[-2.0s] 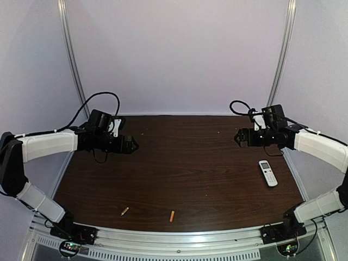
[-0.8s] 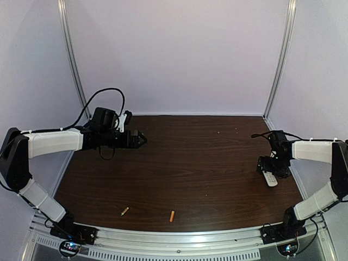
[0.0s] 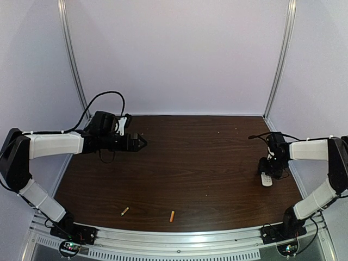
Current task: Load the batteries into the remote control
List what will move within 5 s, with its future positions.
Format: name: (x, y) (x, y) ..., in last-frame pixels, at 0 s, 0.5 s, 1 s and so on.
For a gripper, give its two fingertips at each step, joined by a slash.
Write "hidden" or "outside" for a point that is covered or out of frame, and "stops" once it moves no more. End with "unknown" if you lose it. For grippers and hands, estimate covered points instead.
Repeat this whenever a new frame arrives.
white remote control: (265, 173) (257, 168) (218, 145) (203, 143) (192, 141) (186, 139) (181, 137) (178, 135) (187, 143) (191, 149) (192, 148)
robot's left gripper: (132, 144)/(147, 144) (135, 142)/(147, 143) (176, 154)/(186, 160) (188, 153)/(199, 158) (190, 150)/(197, 153) (189, 153)/(192, 154) (170, 146)/(174, 148) (166, 142)/(170, 146) (172, 144)/(175, 148) (179, 149)/(180, 152) (180, 149)/(181, 153)
robot's right gripper: (258, 172)/(270, 175) (252, 166)/(261, 170) (214, 143)/(221, 147) (191, 141)/(199, 146) (188, 138)/(196, 143) (185, 135)/(200, 145) (205, 117)/(222, 127) (202, 123)/(216, 133) (199, 127)/(208, 138) (201, 142)/(207, 150) (196, 144)/(199, 151)

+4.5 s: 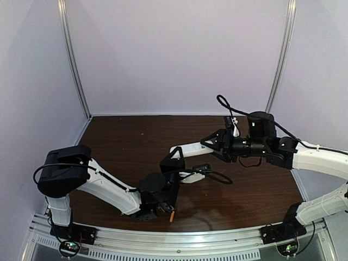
white remote control: (191, 150) (192, 148) (193, 147) (201, 143) (208, 139) (210, 139) (209, 141) (208, 143) (207, 145) (206, 147) (205, 150)
white battery cover: (183, 150) (183, 149) (185, 148) (192, 144) (199, 140) (201, 140) (200, 142) (199, 145) (198, 147) (197, 149) (196, 152)
robot's left gripper: (179, 149)/(180, 152) (180, 149)/(181, 152) (180, 146)/(182, 155) (168, 142)/(179, 159) (159, 135)/(178, 153) (161, 148)/(176, 154) (168, 156)/(182, 159) (172, 151)/(185, 153) (172, 155)/(185, 157) stops
robot's right gripper: (201, 142)/(207, 150) (196, 144)/(199, 151) (196, 142)/(197, 146) (209, 130)/(210, 134) (215, 130)/(217, 133) (213, 139)/(215, 141) (210, 145)/(212, 147) (210, 147)/(211, 148) stops

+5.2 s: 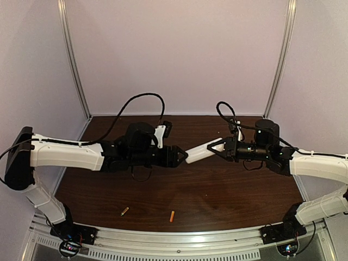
white remote control: (204, 151) (204, 150) (203, 150) (203, 150) (202, 151) (200, 153) (197, 158) (193, 164) (193, 166) (194, 163) (192, 152)
white battery cover: (196, 153) (195, 152) (194, 152) (193, 152) (193, 153) (192, 156) (189, 162) (185, 170) (186, 172) (187, 171) (187, 161)
robot's left gripper: (174, 154)/(187, 155) (173, 152)/(185, 153) (169, 151)/(180, 151) (171, 154)/(182, 155) (171, 151)/(182, 152) (172, 150)/(184, 152) (177, 154)/(185, 164) (185, 167)/(186, 172) (186, 170)/(187, 173) (190, 170)/(190, 172) (187, 158)/(187, 159)
robot's right gripper: (207, 147)/(209, 149) (206, 146)/(208, 148) (206, 146)/(207, 148) (205, 147)/(207, 149) (205, 147)/(206, 149) (204, 149)/(206, 151) (202, 155)/(203, 156) (197, 159)/(197, 160) (196, 161)/(196, 161) (195, 157)/(195, 158) (196, 142)/(195, 145)

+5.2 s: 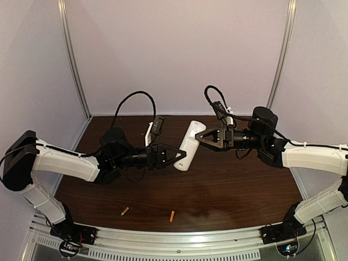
white remote control: (190, 146) (189, 144) (188, 145) (189, 153) (187, 162) (186, 166) (186, 166) stops
white battery cover: (185, 156) (185, 154) (185, 155) (186, 161) (185, 169) (184, 172) (184, 173) stops
robot's left gripper: (185, 152)/(185, 153) (186, 151)/(186, 151) (185, 151)/(185, 152) (166, 143)/(174, 159) (166, 151)/(174, 173) (172, 160)/(179, 184) (173, 159)/(180, 180) (173, 158)/(181, 178) (174, 160)/(181, 180) stops
robot's right gripper: (195, 137)/(194, 140) (191, 136)/(190, 139) (189, 137)/(189, 138) (190, 145)/(190, 148) (187, 155)/(188, 157) (185, 157)/(187, 160) stops

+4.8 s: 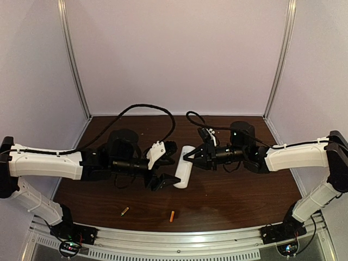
white remote control: (184, 167) (182, 167) (185, 167) (188, 168) (191, 169) (192, 170) (193, 170) (196, 168) (203, 164) (207, 163) (208, 164)
white battery cover: (182, 174) (180, 173) (182, 173) (185, 173) (188, 174) (189, 175) (177, 183) (161, 195) (150, 205) stops
robot's left gripper: (174, 162)/(179, 179) (171, 159)/(178, 177) (163, 143)/(174, 161) (168, 157)/(178, 174) (178, 162)/(189, 177) (179, 167)/(190, 182) (176, 166)/(188, 180) (166, 157)/(179, 169) (156, 166)/(169, 178) (139, 183)/(153, 192) (121, 199)/(133, 206)
robot's right gripper: (184, 158)/(185, 161) (182, 159)/(183, 161) (182, 161)/(183, 164) (188, 159)/(190, 162) (191, 161)/(193, 163) (192, 161)/(194, 164) (193, 162)/(195, 164) (195, 162)/(198, 164) (205, 156)/(207, 158) (208, 154)/(210, 156) (208, 157)/(210, 158)

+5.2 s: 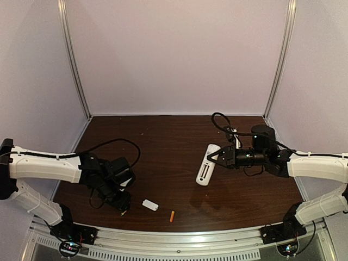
white remote control: (208, 165) (207, 166) (206, 168) (205, 170) (203, 171) (202, 173) (200, 175) (199, 177) (197, 179) (196, 181) (194, 183)
gold battery: (125, 211) (125, 211) (129, 210) (136, 208) (143, 206) (149, 204) (156, 202) (163, 200) (169, 198) (176, 196) (183, 194)
robot's left gripper: (119, 203)/(129, 208) (118, 210)/(125, 213) (124, 211)/(126, 212) (157, 185)/(158, 185) (183, 189)/(185, 189) (189, 191)/(191, 192) (190, 190)/(191, 191) (187, 190)/(188, 191) stops
robot's right gripper: (208, 158)/(210, 159) (208, 159)/(209, 160) (205, 163)/(207, 165) (202, 167)/(203, 169) (198, 171)/(199, 173) (196, 173)/(197, 175) (195, 174)/(197, 176) (195, 174)/(197, 176) (194, 176)/(196, 178) stops

